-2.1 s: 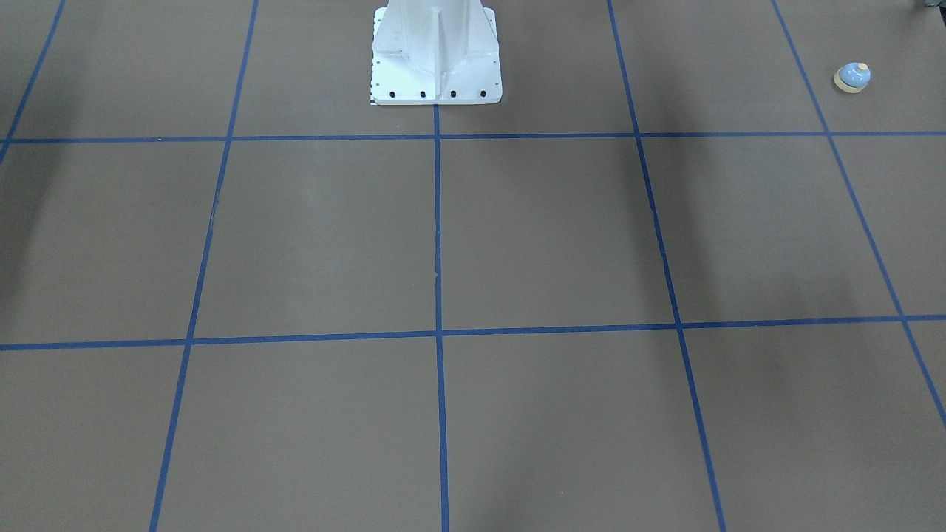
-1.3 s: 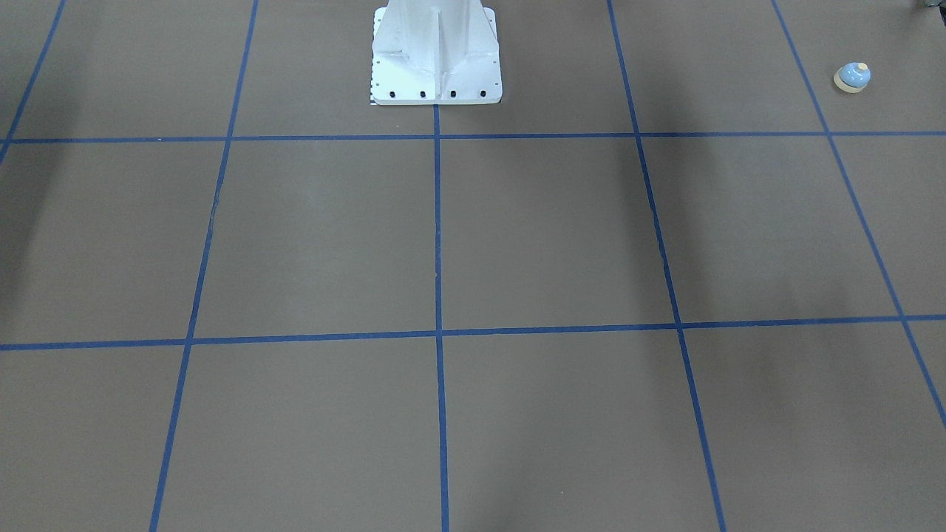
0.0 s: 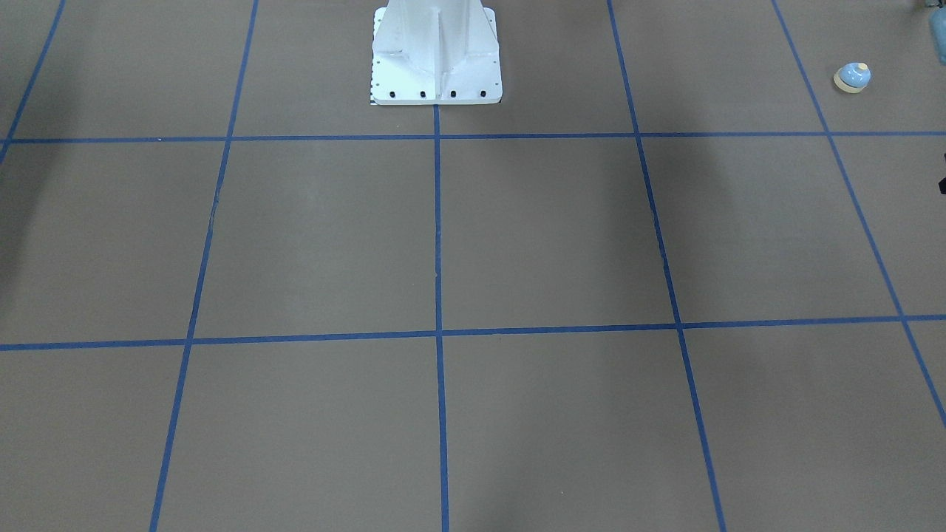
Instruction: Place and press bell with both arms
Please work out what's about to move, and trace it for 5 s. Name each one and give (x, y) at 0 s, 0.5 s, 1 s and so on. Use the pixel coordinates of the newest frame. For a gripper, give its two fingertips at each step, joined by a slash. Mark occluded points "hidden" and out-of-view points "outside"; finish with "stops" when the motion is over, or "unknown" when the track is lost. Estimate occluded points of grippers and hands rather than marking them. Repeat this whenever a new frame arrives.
robot's left gripper: outside/(944, 192) (942, 179)/(888, 172) (926, 133)/(878, 130) (911, 105)/(866, 103) (902, 96)/(858, 92) (900, 92)/(858, 86) (892, 89)/(851, 82) (887, 87)/(847, 79) (883, 85)/(844, 76) stops

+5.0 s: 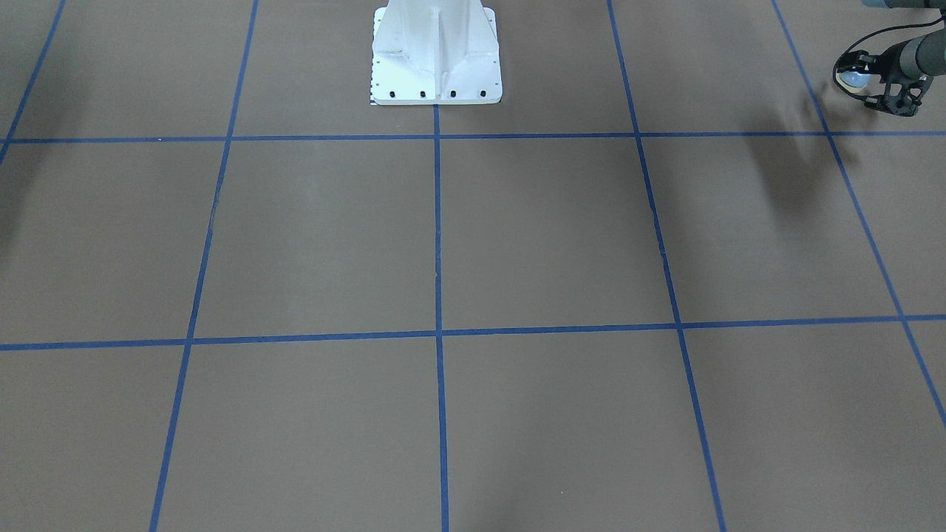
small blue bell: (851, 77) (851, 77) (851, 77) (851, 77) (851, 77) (851, 77) (851, 77) (851, 77) (843, 77) (835, 89) (829, 120)
robot's left gripper: (879, 80)/(840, 70) (877, 81)/(839, 71) (873, 85)/(835, 74) (871, 86)/(833, 74) (870, 85)/(834, 75) (864, 84)/(836, 76) (864, 83)/(836, 77) (859, 86)/(831, 79) (852, 80)/(824, 72) (845, 91)/(818, 83) (839, 129)/(811, 120)

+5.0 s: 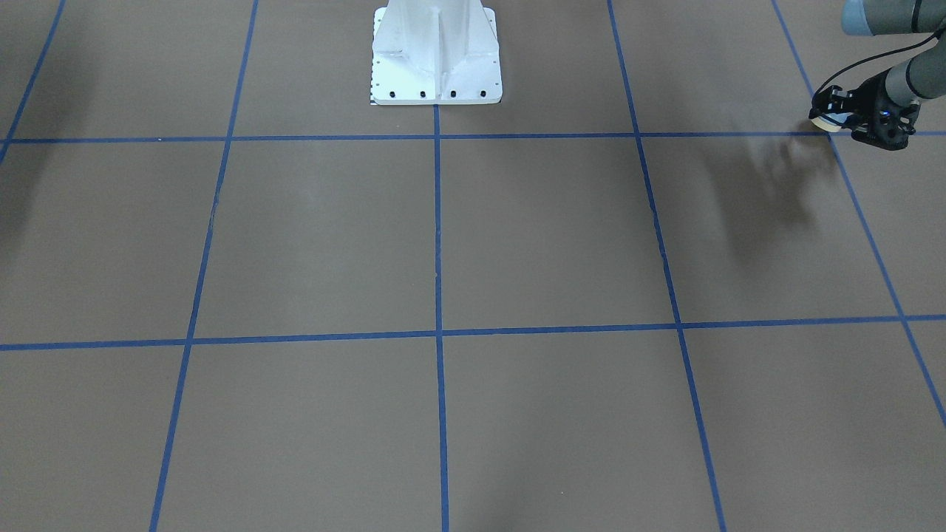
small blue bell: (829, 117) (819, 165) (777, 204) (685, 228) (593, 252) hidden hidden hidden hidden hidden hidden
robot's left gripper: (839, 126)/(811, 117) (832, 177)/(801, 168) (814, 225)/(780, 216) (765, 258)/(726, 249) (636, 263)/(596, 260) (506, 245)/(467, 246) (474, 239)/(438, 239) (462, 245)/(426, 244) (462, 244)/(417, 243) (459, 243)/(408, 241) (490, 273)/(432, 271)

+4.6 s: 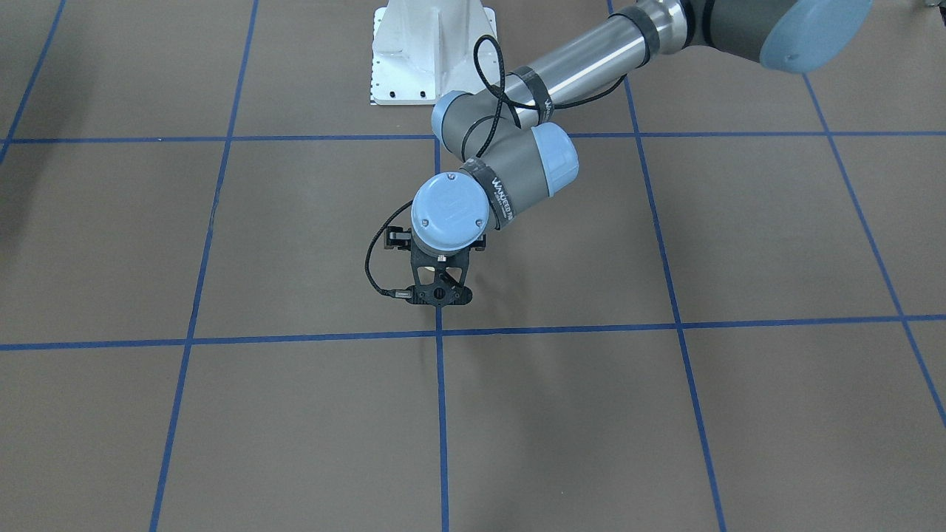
robot's left gripper: (459, 245)/(407, 242) (501, 278)/(442, 276) (625, 295)/(569, 284) (790, 283)/(735, 268) outside/(897, 234) outside outside outside outside outside outside
robot's right gripper: outside outside outside outside (38, 209)/outside (229, 221)/(168, 237) (370, 208)/(311, 214) (456, 229)/(403, 230) (449, 234)/(444, 234) (441, 238)/(441, 238) (442, 243)/(442, 243)

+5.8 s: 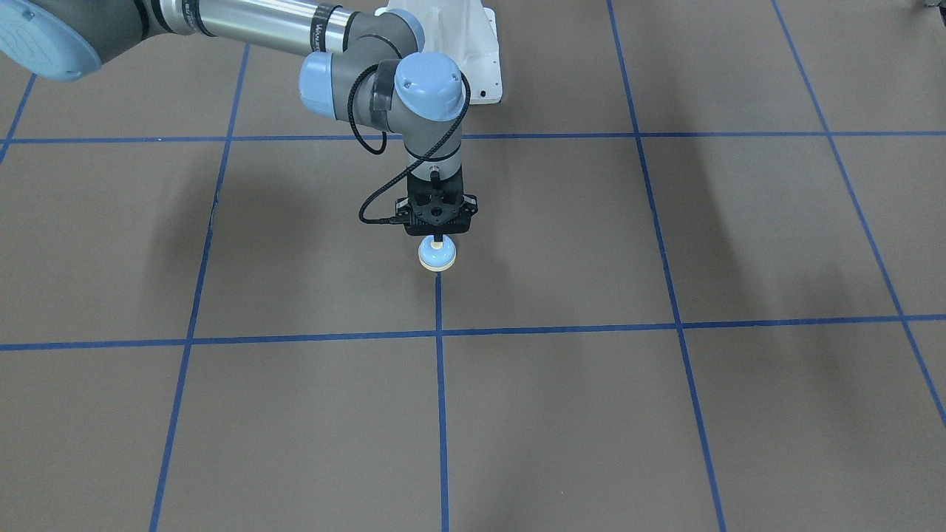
robot's right gripper: (444, 242)/(444, 242) (441, 234)/(441, 234) (392, 258)/(357, 260) (243, 283)/(177, 295) (52, 275)/outside outside outside stops

